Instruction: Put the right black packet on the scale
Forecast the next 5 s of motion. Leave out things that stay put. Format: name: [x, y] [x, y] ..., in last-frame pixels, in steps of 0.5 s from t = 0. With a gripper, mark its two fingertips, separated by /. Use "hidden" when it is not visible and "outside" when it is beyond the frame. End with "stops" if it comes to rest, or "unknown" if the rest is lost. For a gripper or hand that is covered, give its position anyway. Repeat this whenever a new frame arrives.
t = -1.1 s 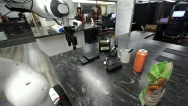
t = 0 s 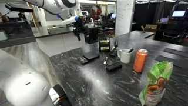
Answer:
gripper: [88, 40]/[80, 41] [88, 39]/[81, 40] [97, 37]/[88, 37] [103, 40]/[94, 41] [104, 40]/[94, 41] [113, 41]/[103, 41] [117, 42]/[108, 42] [121, 43]/[112, 43] [121, 47]/[114, 46] [115, 47]/[113, 46] [113, 45]/[113, 45]

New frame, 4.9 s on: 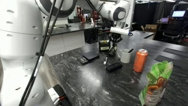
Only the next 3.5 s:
black packet with a pale label: [112, 49] [111, 44] [106, 44] [96, 47] [92, 49] stops
gripper: [113, 46]/[113, 46] [112, 41]/[112, 41] [106, 42]/[106, 41] [95, 44]/[95, 44] [91, 47]/[91, 47] [93, 48]/[89, 46] [95, 45]/[87, 43] unknown

